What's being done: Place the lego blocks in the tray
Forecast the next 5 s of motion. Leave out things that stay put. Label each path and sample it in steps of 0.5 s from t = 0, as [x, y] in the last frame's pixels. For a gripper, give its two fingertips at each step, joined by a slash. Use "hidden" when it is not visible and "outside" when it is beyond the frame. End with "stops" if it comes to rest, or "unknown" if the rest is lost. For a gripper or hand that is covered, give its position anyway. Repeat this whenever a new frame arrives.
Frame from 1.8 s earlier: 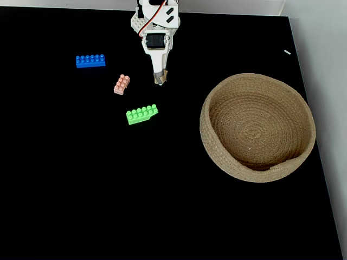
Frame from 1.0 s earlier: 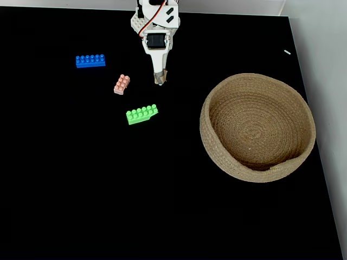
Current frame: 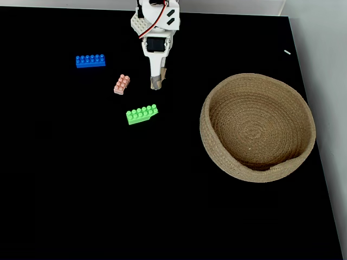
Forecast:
green lego block: [142, 114] [142, 114] [141, 111] [159, 98] [208, 83] [239, 114] [237, 155] stops
white robot gripper: [156, 89]/[162, 80] [143, 117]/[150, 99] [145, 118]/[149, 104] [165, 107]/[167, 96] [216, 91]/[216, 80] [245, 96]/[245, 86] [197, 108]/[203, 92] [133, 104]/[155, 86] [97, 92]/[131, 80] [97, 84]/[133, 82] [105, 89]/[138, 87]

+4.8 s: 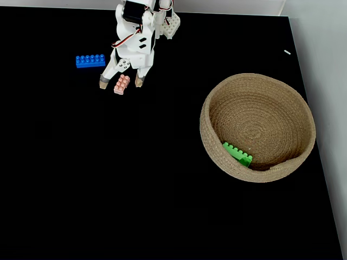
pink lego block: [122, 84] [124, 85] [126, 85] [127, 85] [132, 85] [169, 76] [216, 99] [263, 122] [281, 131] [279, 131] [278, 131]
white robot gripper: [103, 88]/[138, 86] [109, 90]/[137, 88] [115, 91]/[136, 89] [120, 92]/[135, 90] [125, 93]/[139, 90] [164, 82]/[178, 77] [187, 93]/[199, 85] [211, 104]/[221, 93] [194, 100]/[202, 86] [149, 86]/[157, 68] [104, 71]/[112, 51]

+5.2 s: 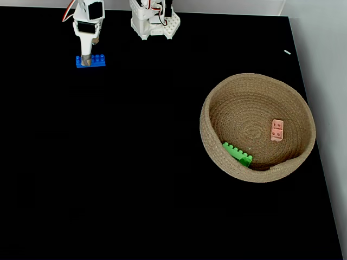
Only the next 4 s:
blue lego block: [91, 61] [91, 60] [123, 60] [202, 62] [234, 101] [254, 148] stops
white robot gripper: [86, 66]/[94, 44] [87, 67]/[92, 52] [119, 68]/[122, 58] [200, 70]/[200, 62] [223, 82]/[222, 76] [233, 96]/[230, 92] [175, 84]/[175, 85] [149, 83]/[149, 84] [151, 83]/[151, 84]

